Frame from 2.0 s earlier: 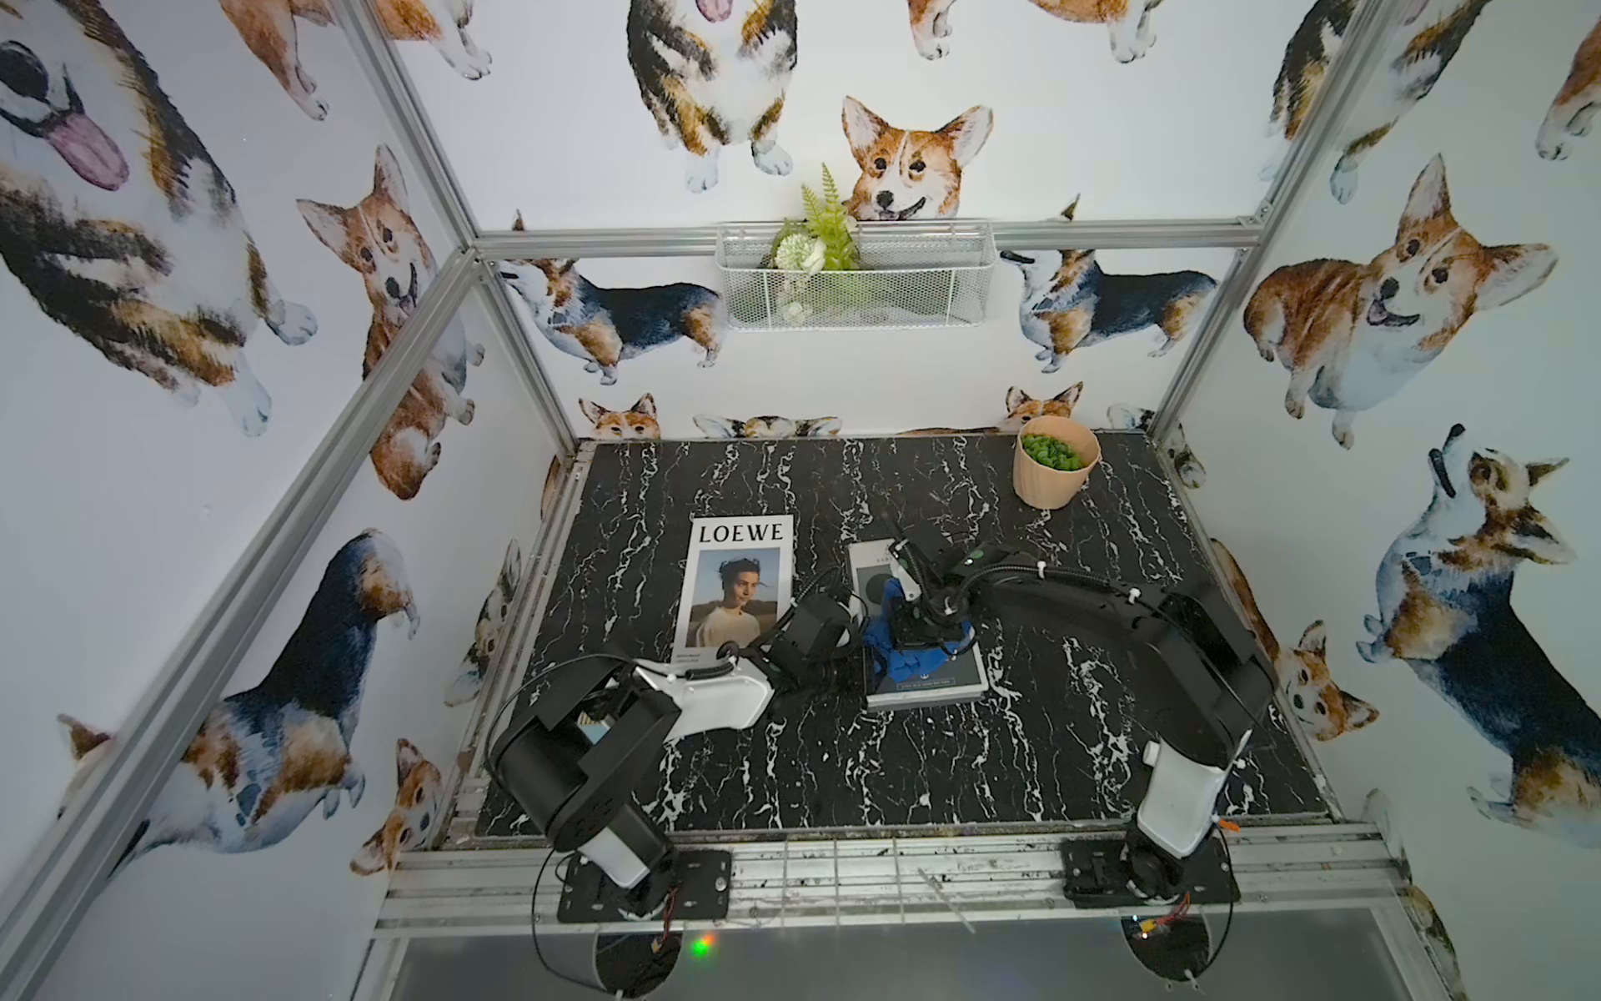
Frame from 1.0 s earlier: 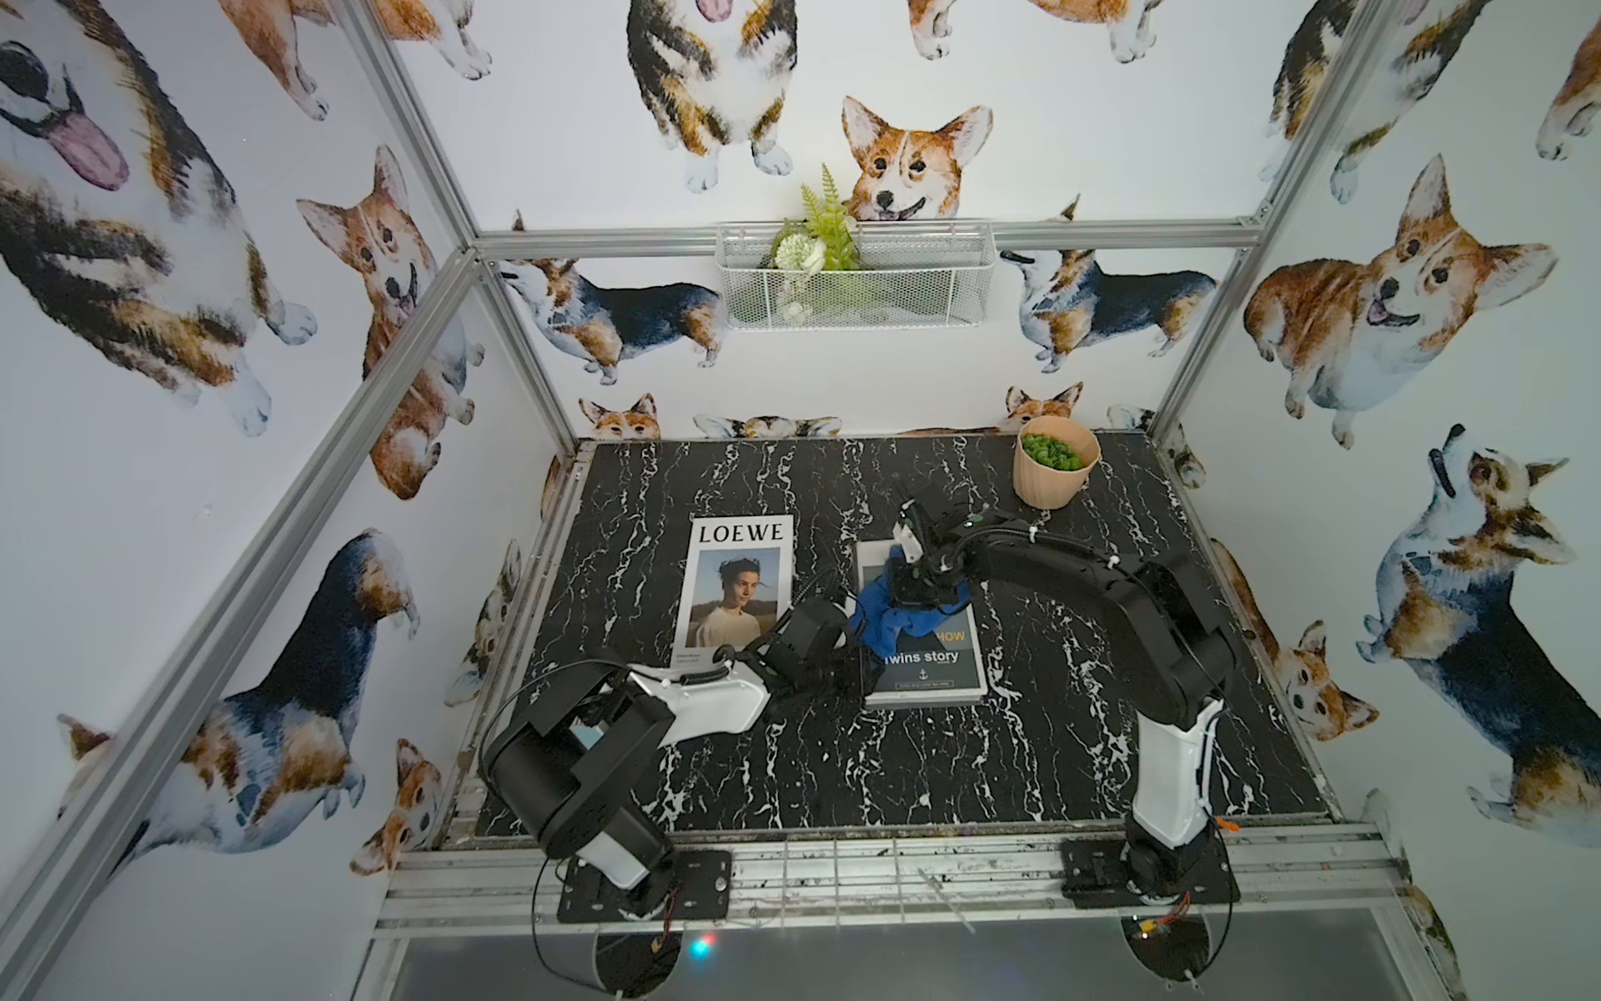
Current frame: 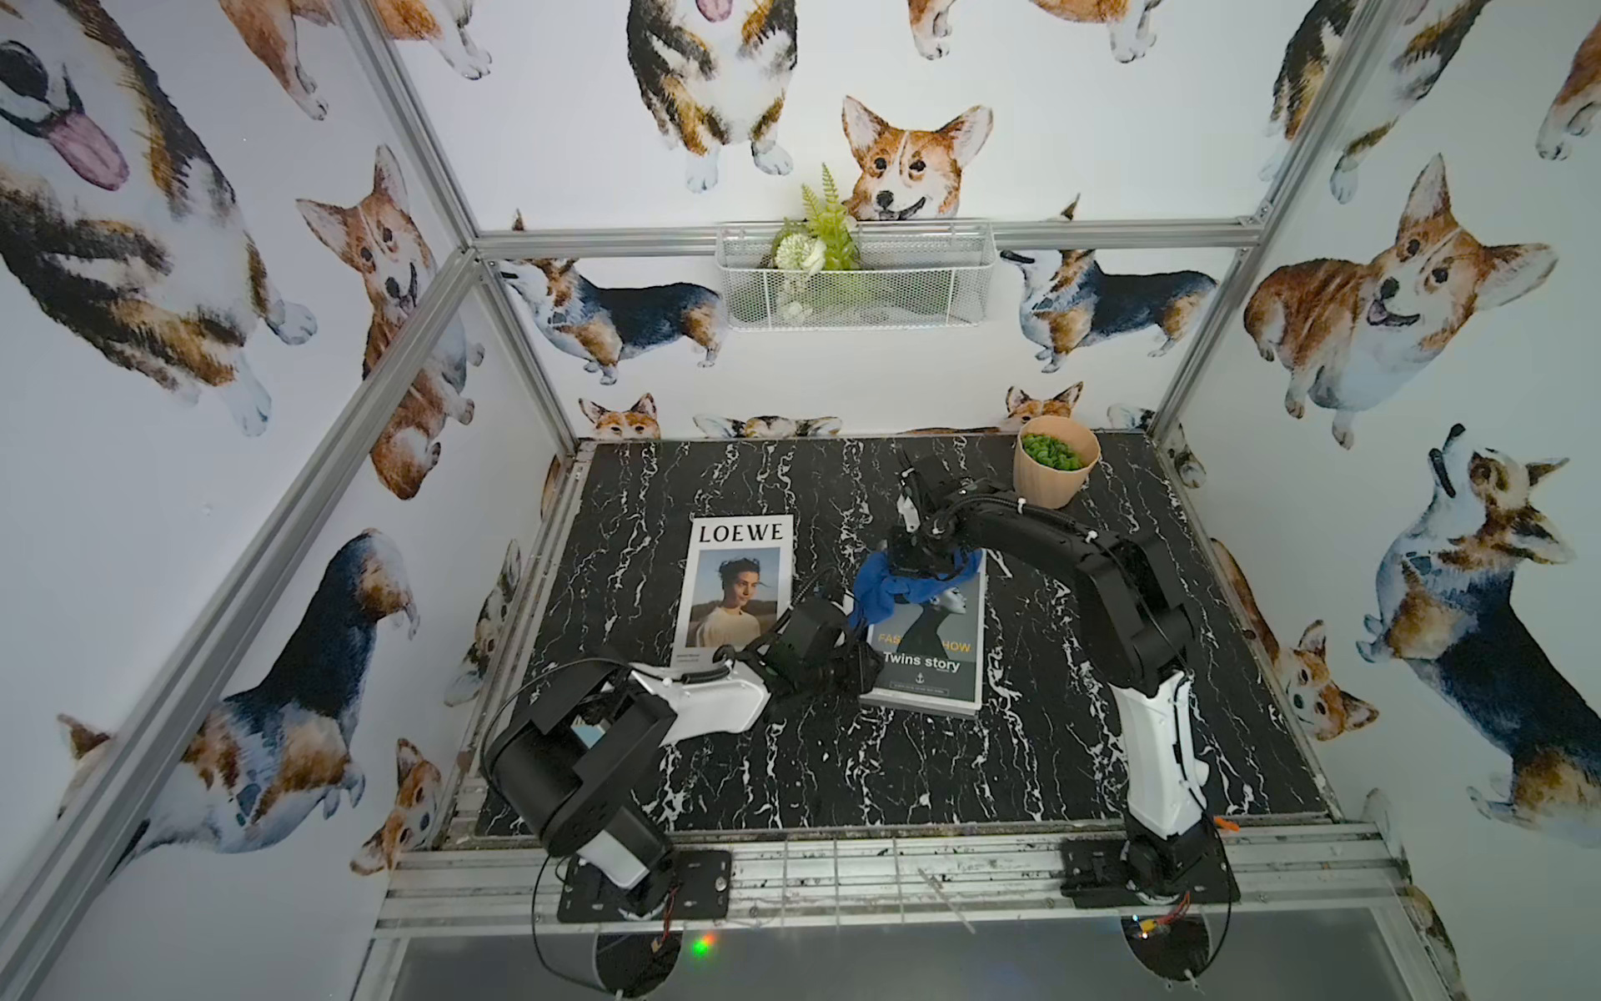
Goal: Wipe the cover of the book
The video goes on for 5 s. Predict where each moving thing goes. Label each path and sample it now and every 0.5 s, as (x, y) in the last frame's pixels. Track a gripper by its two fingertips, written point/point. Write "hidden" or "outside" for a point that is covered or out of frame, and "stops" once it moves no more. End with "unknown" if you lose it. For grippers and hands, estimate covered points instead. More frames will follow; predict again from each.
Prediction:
blue cloth: (908, 583) (971, 588) (958, 646) (933, 656) (943, 671) (945, 683) (956, 678) (971, 646) (963, 618) (962, 607) (966, 599)
right gripper: (896, 561)/(908, 568) (981, 563)/(993, 571) (966, 628)/(978, 636) (911, 655)/(924, 663) (926, 680)/(939, 687) (931, 674)/(943, 682) (952, 655)/(964, 662) (975, 619)/(988, 626) (951, 591)/(963, 598) (951, 579)/(963, 587) (956, 573)/(969, 581)

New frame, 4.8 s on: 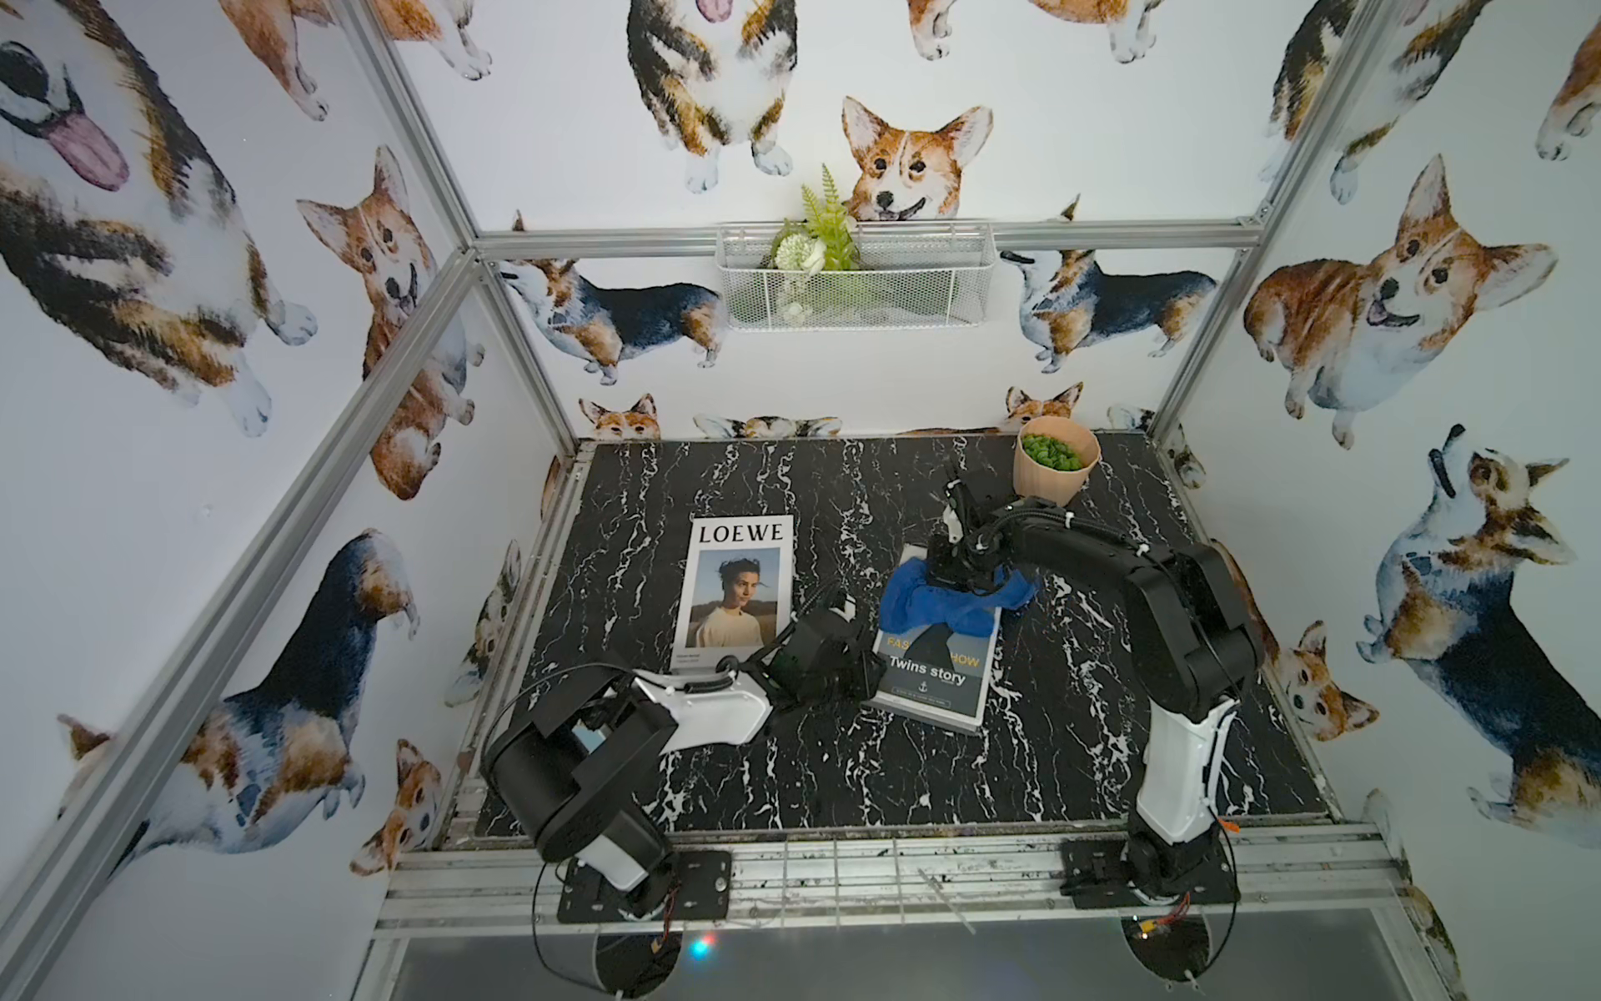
blue cloth: (951, 598) (983, 601) (946, 601) (975, 618) (1007, 624) (1040, 625) (1096, 637) (1096, 647) (1066, 672) (1071, 651) (1071, 651)
left gripper: (878, 691)/(888, 656) (878, 691)/(888, 656) (878, 691)/(888, 656) (880, 693)/(890, 658) (881, 693)/(891, 658) (881, 693)/(891, 658) (877, 697)/(885, 662) (866, 700)/(873, 665) (850, 699)/(855, 659) stops
right gripper: (931, 573)/(943, 581) (986, 573)/(998, 581) (926, 581)/(938, 588) (969, 596)/(982, 604) (1011, 599)/(1023, 606) (1052, 596)/(1065, 604) (1085, 601)/(1098, 609) (1063, 603)/(1076, 611) (1037, 639)/(1053, 656) (1079, 565)/(1104, 609) (1084, 564)/(1110, 615)

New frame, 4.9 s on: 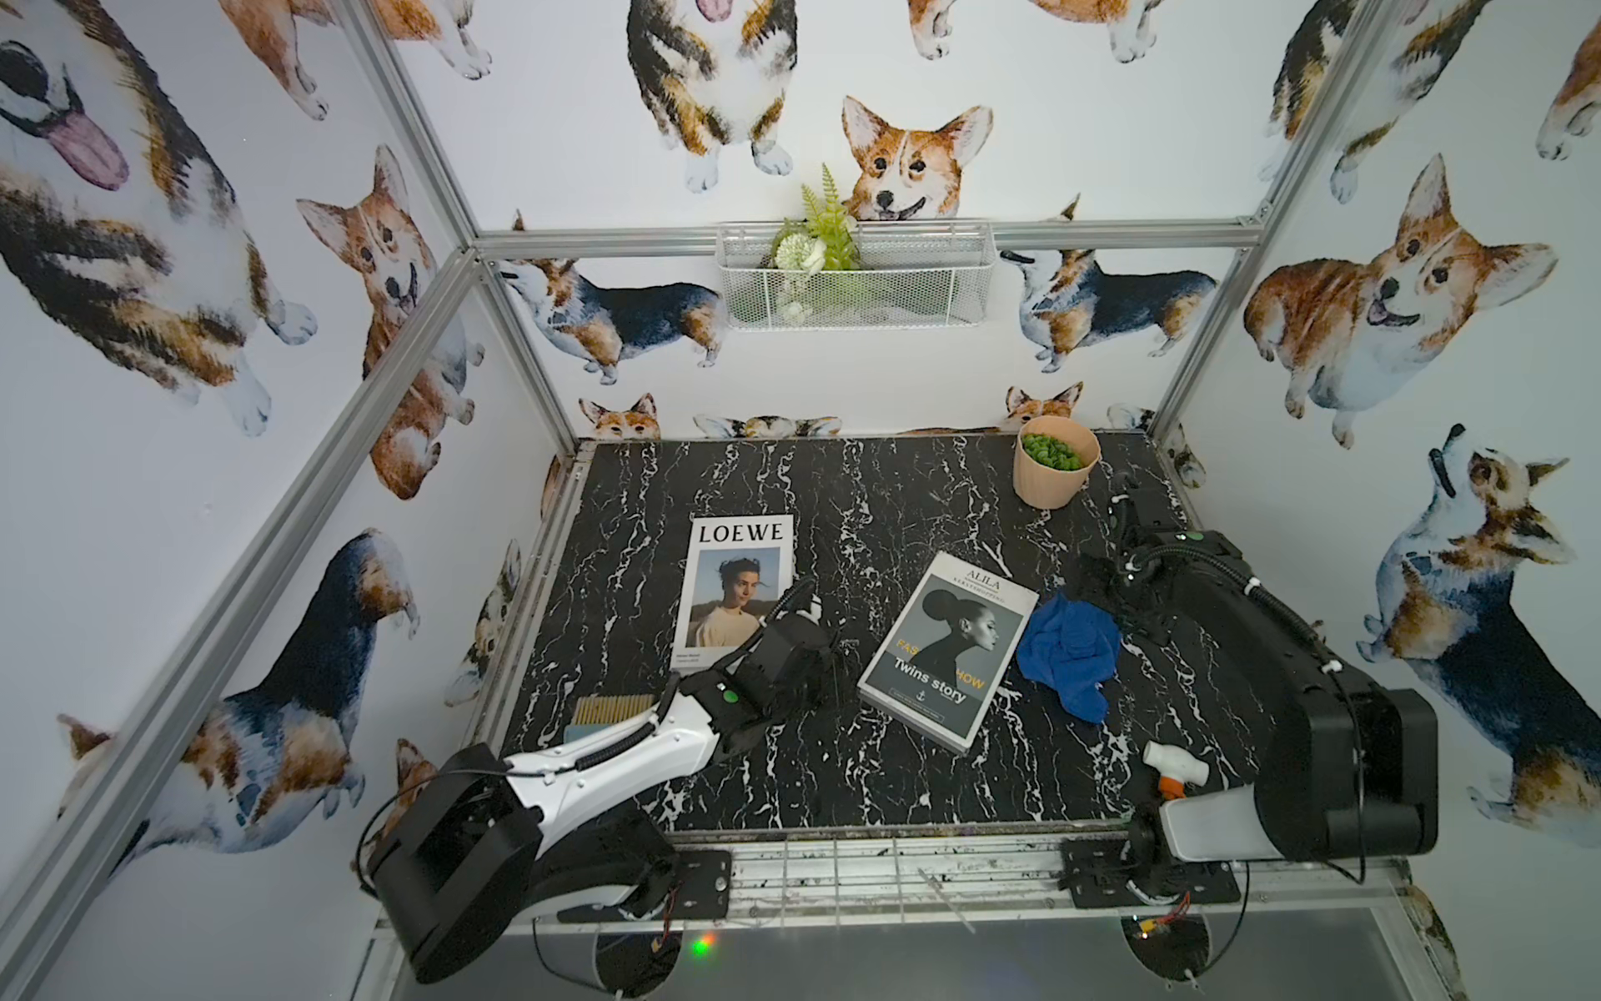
grey Twins story book: (951, 648) (951, 648) (951, 648) (951, 648) (951, 648) (951, 648) (951, 648) (930, 642) (906, 628) (898, 621) (890, 610)
left gripper: (833, 698)/(836, 658) (910, 690)/(915, 650) (1062, 692)/(1069, 654) (1100, 697)/(1111, 662) (1091, 702)/(1103, 667) (1078, 669)/(1089, 632) (957, 621)/(967, 576) (831, 634)/(833, 593) (776, 654)/(771, 615) stops
right gripper: (1083, 563)/(1108, 613) (1090, 573)/(1121, 628) (1117, 574)/(1163, 647) (1133, 559)/(1183, 647) (1158, 510)/(1198, 604) (1125, 522)/(1167, 607) (1035, 581)/(1076, 644) (969, 596)/(1013, 646) (942, 555)/(984, 605) (916, 605)/(960, 640) (887, 664)/(927, 688)

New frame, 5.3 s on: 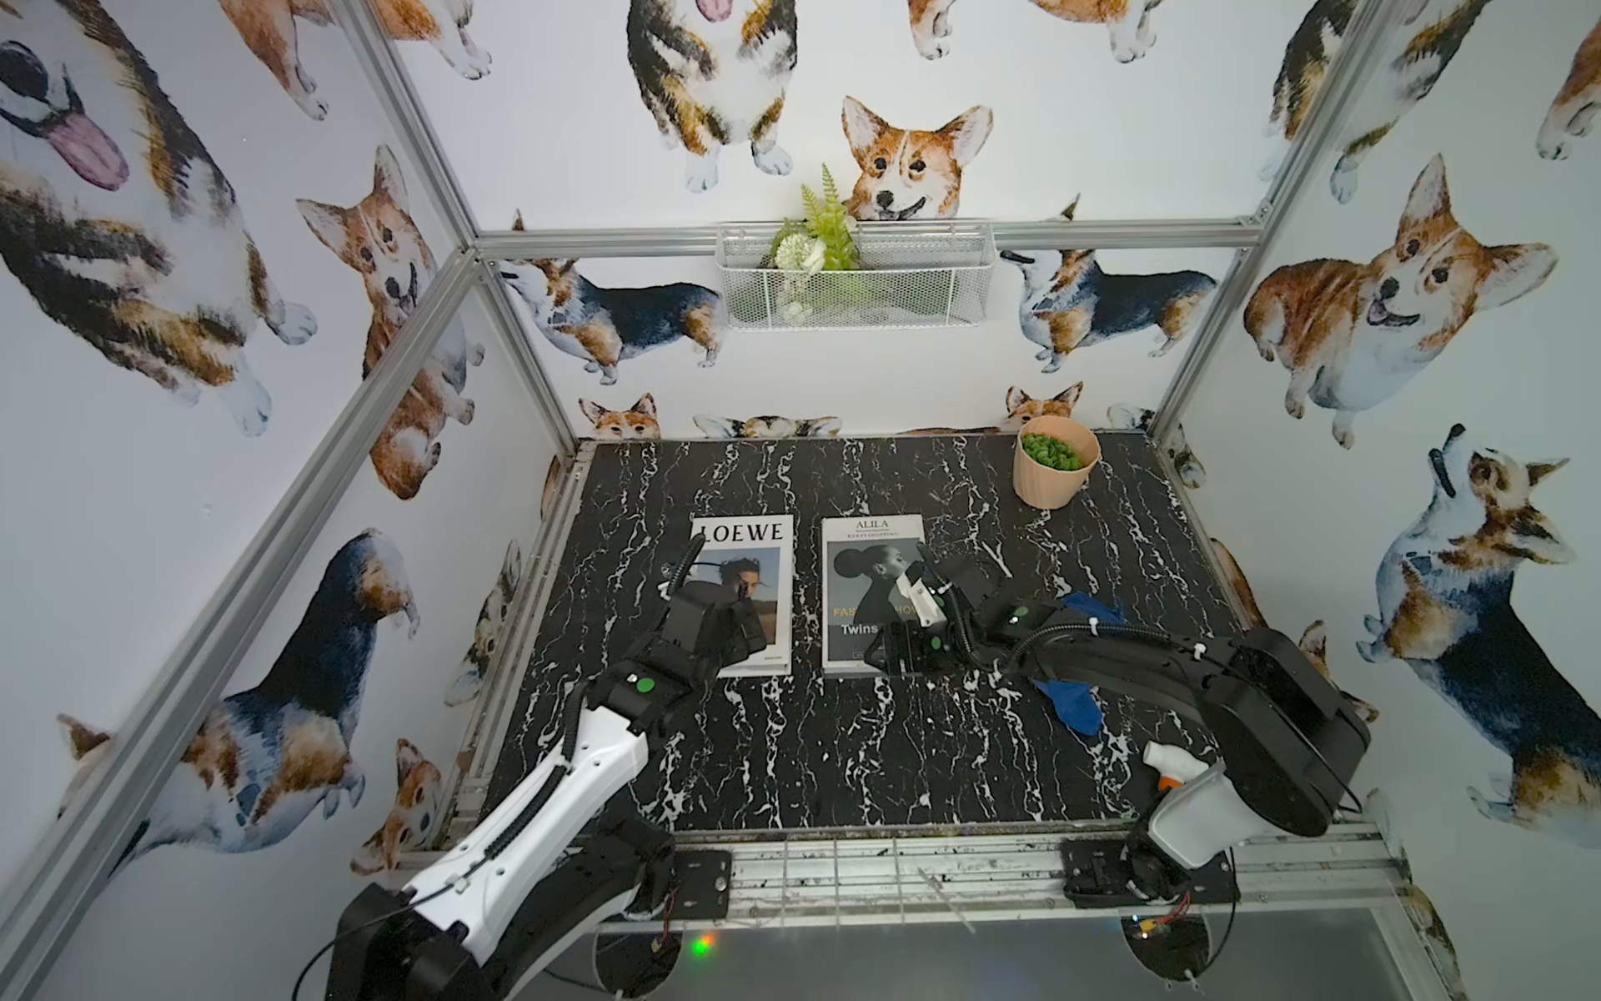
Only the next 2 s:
left gripper: (760, 648)/(748, 596) (757, 607)/(667, 605) (759, 608)/(644, 610) (742, 611)/(634, 612) (723, 598)/(625, 608)
right gripper: (868, 653)/(913, 676) (979, 603)/(1080, 604) (1047, 601)/(1167, 596) (1068, 601)/(1193, 610) (1068, 596)/(1201, 608)

